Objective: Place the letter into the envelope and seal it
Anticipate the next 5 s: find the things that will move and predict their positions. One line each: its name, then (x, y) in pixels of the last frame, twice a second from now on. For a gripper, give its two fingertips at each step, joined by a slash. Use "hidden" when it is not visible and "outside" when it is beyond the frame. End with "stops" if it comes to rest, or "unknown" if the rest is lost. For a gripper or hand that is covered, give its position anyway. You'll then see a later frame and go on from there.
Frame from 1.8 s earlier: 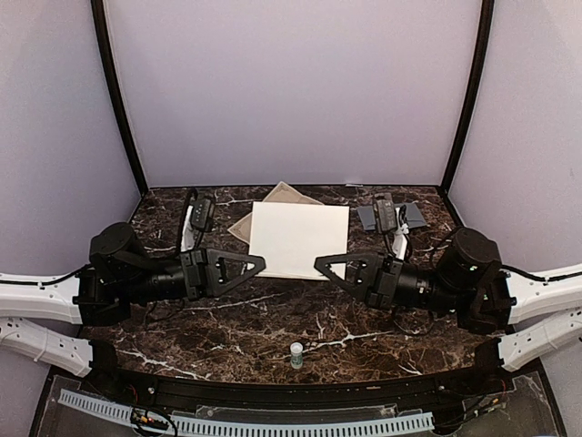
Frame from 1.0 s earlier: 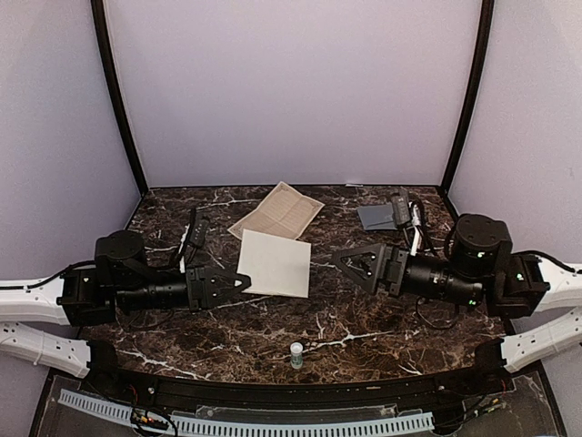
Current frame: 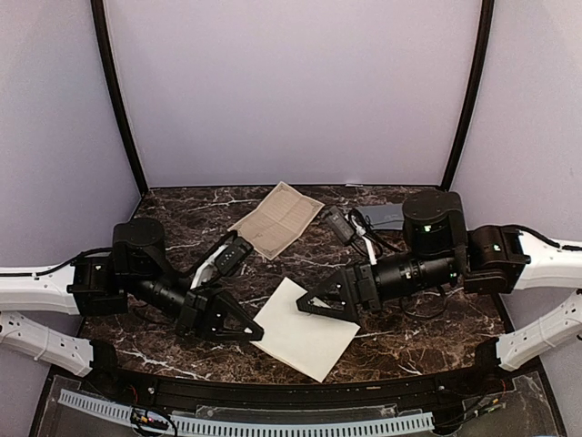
folded white letter: (305, 329) (305, 331) (315, 308) (314, 273) (304, 253) (298, 254) (291, 254) (288, 254) (286, 255) (286, 257) (287, 261)
robot's left gripper: (262, 335)/(261, 336) (261, 337)/(260, 338) (267, 315)/(264, 324) (241, 267)/(255, 265) (265, 259)/(274, 252) (281, 263)/(278, 261) (280, 263)/(280, 263) (275, 259)/(275, 259) (275, 261)/(275, 261) (274, 260)/(274, 260) (278, 268)/(278, 268)
robot's right gripper: (299, 304)/(314, 293) (291, 310)/(293, 308) (298, 293)/(298, 293) (325, 242)/(325, 242) (309, 225)/(309, 225) (300, 227)/(300, 227) (296, 229)/(297, 229) (302, 258)/(303, 258) (310, 272)/(310, 272) (323, 281)/(323, 281) (321, 284)/(321, 284)

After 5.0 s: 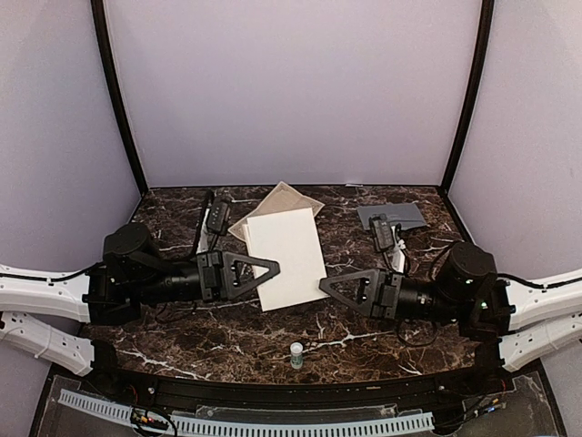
folded white letter: (286, 259) (295, 288) (298, 307) (284, 290) (258, 233) (232, 220) stops
robot's left gripper: (278, 268)/(278, 268) (289, 302)/(288, 302) (286, 316)/(286, 316) (280, 320)/(280, 321) (250, 237)/(250, 237) (223, 225)/(223, 225) stops
robot's right gripper: (321, 284)/(321, 284) (323, 277)/(323, 277) (325, 271)/(325, 271) (329, 259)/(330, 260) (355, 240)/(374, 252) (387, 232)/(408, 251) (398, 233)/(413, 252) (399, 223)/(410, 240) (395, 220)/(405, 234) (398, 225)/(400, 228) (405, 204)/(405, 204)

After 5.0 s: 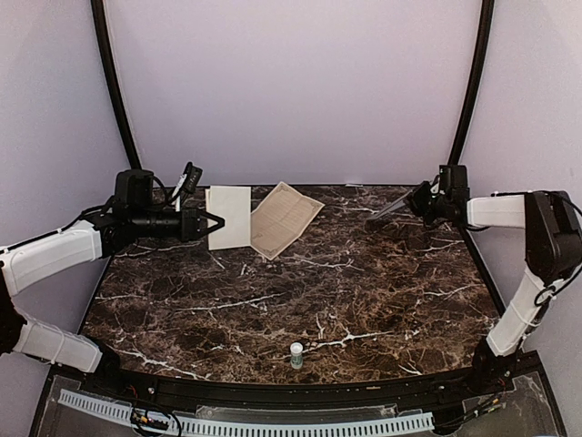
folded white letter: (229, 218) (228, 233) (227, 248) (235, 267) (258, 294) (282, 320) (295, 330) (302, 329) (312, 256) (312, 222) (306, 233)
grey envelope: (393, 206) (372, 238) (351, 271) (338, 294) (337, 302) (337, 309) stops
robot's left gripper: (222, 223)/(223, 223) (218, 228)/(218, 228) (219, 242)/(219, 242) (218, 268)/(218, 268) (225, 284)/(225, 285) (252, 315)/(252, 316) (290, 342)/(290, 342) (289, 332)/(294, 344) (265, 261)/(273, 269) (284, 250)/(285, 251) (284, 247)/(284, 247)
robot's right gripper: (406, 200)/(406, 200) (414, 211)/(414, 211) (376, 267)/(376, 267) (362, 295)/(362, 295) (361, 295)/(371, 296) (362, 250)/(377, 252) (331, 308)/(328, 300) (311, 315)/(311, 315) (342, 234)/(342, 234) (337, 212)/(337, 212) (346, 217)/(345, 217)

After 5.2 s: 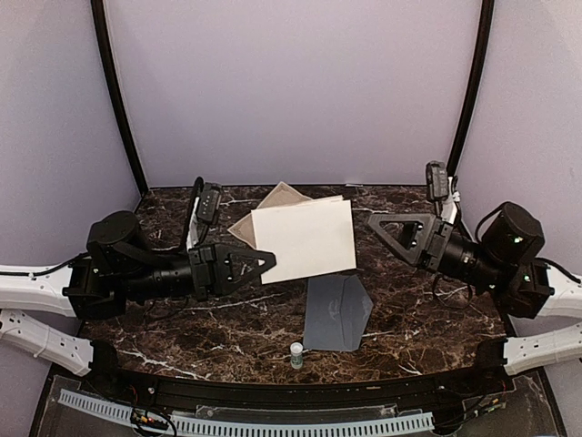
folded white letter: (304, 240) (321, 313) (323, 343) (325, 348) (345, 320) (365, 297) (368, 300) (367, 309) (366, 313) (364, 314) (360, 315)
robot's left gripper: (275, 259)/(275, 260) (292, 324)/(292, 324) (290, 344)/(290, 345) (293, 346)/(294, 347) (290, 297)/(301, 308) (289, 283)/(306, 282) (293, 302)/(308, 299) (295, 310)/(309, 307) (303, 313)/(313, 310) (306, 314)/(314, 312) (307, 315)/(315, 313)
robot's right gripper: (369, 219)/(366, 221) (348, 240)/(360, 232) (327, 325)/(328, 311) (321, 337)/(321, 335) (345, 291)/(345, 291) (375, 282)/(375, 282) (375, 284)/(375, 285) (375, 294)/(375, 294) (375, 300)/(375, 300) (373, 301)/(373, 301) (371, 302)/(371, 302)

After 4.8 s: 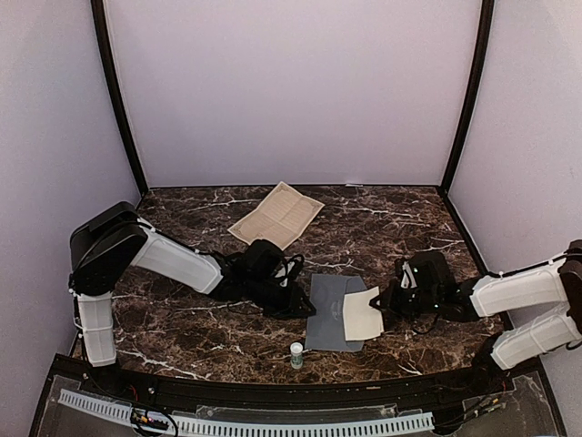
folded white letter: (363, 314) (353, 317) (344, 319) stops
robot's right gripper: (372, 302)/(372, 302) (367, 305)/(368, 306) (348, 308)/(348, 308) (349, 297)/(355, 300) (366, 288)/(379, 293) (361, 307)/(370, 309) (357, 314)/(366, 316) (353, 315)/(360, 317) (346, 316)/(353, 317) (339, 317)/(345, 318) (347, 306)/(362, 308)

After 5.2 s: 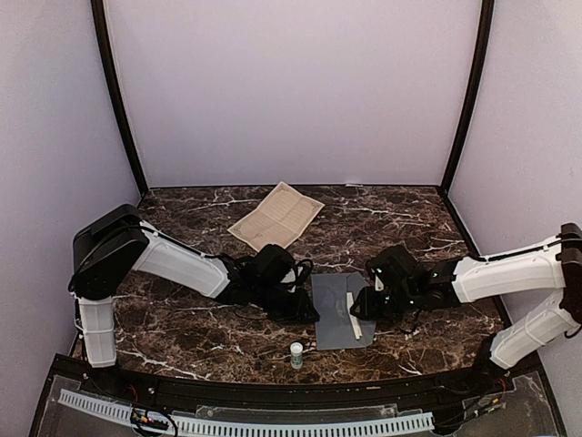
folded white letter: (341, 317) (340, 316) (338, 316) (336, 315) (331, 317) (330, 317) stops
grey envelope: (346, 310) (345, 310) (343, 310) (340, 310) (337, 311) (336, 311) stops
robot's left gripper: (312, 320)/(318, 319) (312, 320)/(317, 319) (313, 320)/(317, 320) (313, 320)/(317, 320) (315, 320)/(318, 319) (306, 308)/(315, 307) (298, 314)/(310, 313) (303, 316)/(311, 316) (305, 316)/(311, 316) (310, 317)/(315, 317) (289, 285)/(308, 284)
robot's right gripper: (352, 310)/(364, 312) (354, 316)/(359, 317) (353, 316)/(353, 316) (349, 317)/(349, 317) (343, 318)/(344, 318) (346, 315)/(346, 315) (347, 316)/(347, 316) (347, 318)/(347, 318) (343, 317)/(343, 317) (340, 317)/(340, 317) (347, 298)/(361, 300)

